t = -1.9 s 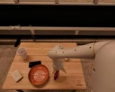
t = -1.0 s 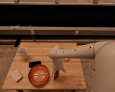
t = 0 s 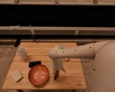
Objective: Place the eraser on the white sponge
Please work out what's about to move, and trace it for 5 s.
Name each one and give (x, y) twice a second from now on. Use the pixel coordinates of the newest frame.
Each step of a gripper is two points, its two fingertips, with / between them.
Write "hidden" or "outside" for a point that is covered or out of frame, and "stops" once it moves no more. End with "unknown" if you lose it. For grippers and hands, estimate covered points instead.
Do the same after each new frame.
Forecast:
robot's right gripper: (65, 73)/(52, 77) (65, 73)/(52, 77) (64, 71)/(51, 76) (55, 64)/(43, 71) (45, 60)/(35, 69) (39, 61)/(30, 71) (35, 61)/(26, 71) (35, 60)/(27, 69) (37, 58)/(30, 68) (38, 59)/(31, 69) (38, 61)/(32, 70)

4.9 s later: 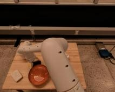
black eraser: (35, 64) (35, 64) (33, 66) (30, 69) (26, 72) (22, 74) (20, 75) (17, 75) (15, 75) (15, 75) (15, 74)
red-brown bowl: (39, 75) (39, 75) (38, 77) (38, 80) (38, 81) stops
robot's right gripper: (38, 61)/(32, 70) (37, 64)/(34, 68) (34, 67)/(33, 68) (31, 71)/(30, 71) (26, 73)/(26, 74) (23, 76)/(23, 77) (21, 77)/(20, 78) (17, 77)/(17, 78) (16, 74)/(14, 80) (16, 69)/(13, 82) (17, 68)/(14, 82)

